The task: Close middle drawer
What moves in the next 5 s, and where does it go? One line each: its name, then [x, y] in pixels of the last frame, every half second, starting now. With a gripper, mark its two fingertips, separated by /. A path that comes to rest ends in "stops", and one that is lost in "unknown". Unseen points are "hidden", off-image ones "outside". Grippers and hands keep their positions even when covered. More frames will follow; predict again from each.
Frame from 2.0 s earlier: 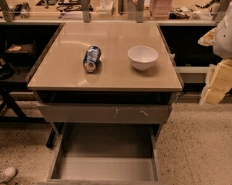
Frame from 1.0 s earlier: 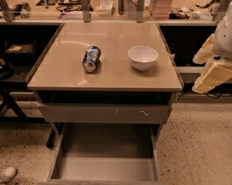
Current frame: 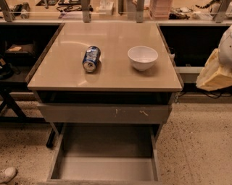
robot gripper with yellow fingers: [198, 80]/[198, 87] [198, 120]/[200, 127] [191, 153]/[192, 161] [181, 174]/[182, 180] [168, 184]/[170, 184] outside outside outside outside outside outside

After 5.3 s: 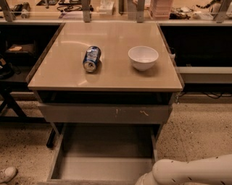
grey drawer: [104, 157] [104, 157] [104, 156] [106, 151] [106, 148] stops
robot gripper with yellow fingers: outside outside outside [139, 178]/[133, 184] [139, 177]/[133, 184] [137, 179]/[131, 184] [132, 184]/[127, 184] [129, 184]/[128, 184] [123, 184]/[123, 184] [119, 180]/[119, 182] [116, 175]/[116, 178]

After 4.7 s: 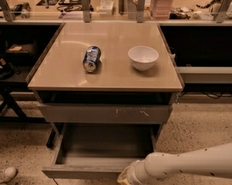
grey drawer: [106, 148] [106, 147] [107, 145] [107, 145] [107, 144] [107, 138] [107, 136] stops
robot gripper with yellow fingers: [117, 178]/[118, 181] [115, 175]/[116, 178] [113, 173]/[114, 176] [114, 172]/[114, 178] [116, 169]/[112, 184] [122, 158]/[116, 184] [121, 158]/[115, 184] [117, 167]/[113, 182] [114, 173]/[115, 176] [111, 167]/[112, 169] [110, 159]/[111, 162]

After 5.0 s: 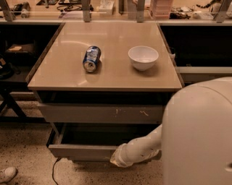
grey drawer: [107, 136] [107, 135] [107, 133] [107, 133] [107, 132] [107, 131] [108, 127] stops
robot gripper with yellow fingers: [110, 159]/[111, 162] [113, 155]/[113, 157] [116, 152]/[116, 155] [117, 151]/[116, 157] [117, 150]/[115, 159] [119, 146]/[114, 163] [124, 138]/[114, 171] [135, 136]/[118, 170] [146, 135]/[122, 168] [155, 142]/[124, 176] [165, 149]/[133, 180]

